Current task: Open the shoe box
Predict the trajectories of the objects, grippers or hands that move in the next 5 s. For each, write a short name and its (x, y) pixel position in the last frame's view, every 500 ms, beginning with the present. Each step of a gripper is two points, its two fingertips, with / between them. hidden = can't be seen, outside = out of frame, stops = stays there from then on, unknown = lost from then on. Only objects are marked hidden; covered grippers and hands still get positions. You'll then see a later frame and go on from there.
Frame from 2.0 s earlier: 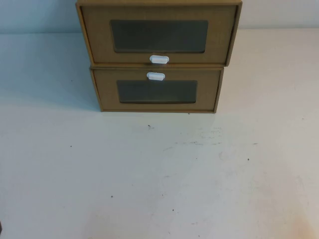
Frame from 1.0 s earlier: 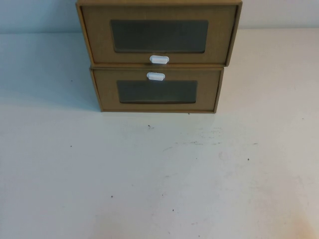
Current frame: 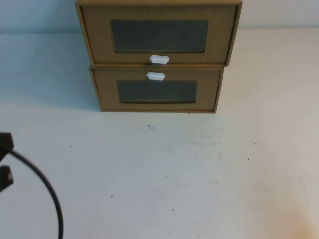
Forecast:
right gripper: outside outside outside outside outside outside outside outside outside (194, 124)/(245, 82) (164, 106)/(180, 83)

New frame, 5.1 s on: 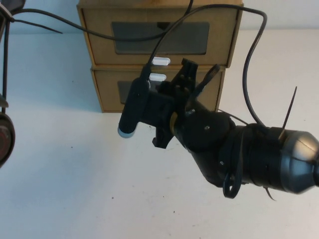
cardboard shoe box drawer with white handle: (160, 37) (161, 42) (161, 42) (161, 42) (161, 41) (161, 41) (167, 48) (173, 54) stops
brown cardboard shoe box sleeve: (160, 31) (161, 35) (161, 35) (161, 35) (161, 35) (161, 35) (166, 38) (171, 41) stops
brown shoe box with window: (158, 90) (159, 95) (159, 95) (159, 95) (159, 95) (159, 95) (163, 100) (167, 105) stops
right gripper: (158, 102)/(167, 84) (162, 81)/(171, 62) (157, 76)/(163, 63) (155, 69)/(160, 60) (156, 67)/(159, 61) (156, 66)/(159, 61) (161, 74)/(164, 69) (167, 82)/(170, 77) (170, 78)/(174, 71) (173, 74)/(178, 65) (174, 75)/(178, 66)

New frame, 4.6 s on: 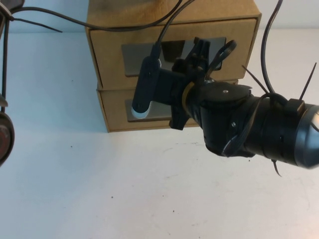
cardboard shoe box drawer with white handle: (173, 54) (175, 53) (177, 52) (179, 54) (183, 60) (187, 65) (190, 69) (191, 70) (191, 71) (191, 71) (194, 85)
brown cardboard shoe box sleeve: (171, 41) (173, 40) (174, 40) (177, 41) (180, 44) (183, 47) (185, 49) stops
brown shoe box with window: (167, 106) (169, 106) (171, 106) (172, 108) (175, 113) (177, 118) (179, 121) (179, 121) (179, 121) (179, 121) hidden
left gripper: outside outside outside (161, 3)/(165, 1) outside outside outside (172, 31)/(177, 21) (172, 32)/(177, 22) stops
right gripper: (174, 74)/(178, 64) (174, 76)/(178, 67) (173, 78)/(177, 71) (175, 81)/(178, 75) (179, 88)/(182, 82) (183, 94)/(187, 89) (186, 98)/(190, 93) (187, 98)/(191, 93) (187, 99)/(191, 93) (187, 100)/(191, 94) (192, 126)/(196, 121)

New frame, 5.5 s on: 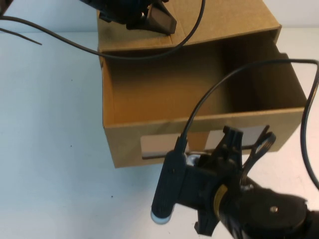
cardboard shoe box drawer with white handle: (197, 100) (200, 106) (197, 107) (193, 106) (191, 105) stops
brown cardboard shoe box sleeve: (186, 49) (186, 49) (183, 47) (180, 46) (178, 45) stops
left gripper: (171, 34)/(176, 23) (171, 34)/(176, 23) (167, 30)/(172, 19) outside outside outside (4, 187)/(13, 190) stops
right gripper: (196, 163)/(201, 157) (199, 174)/(205, 168) (202, 183)/(214, 175) outside outside outside outside outside outside outside outside

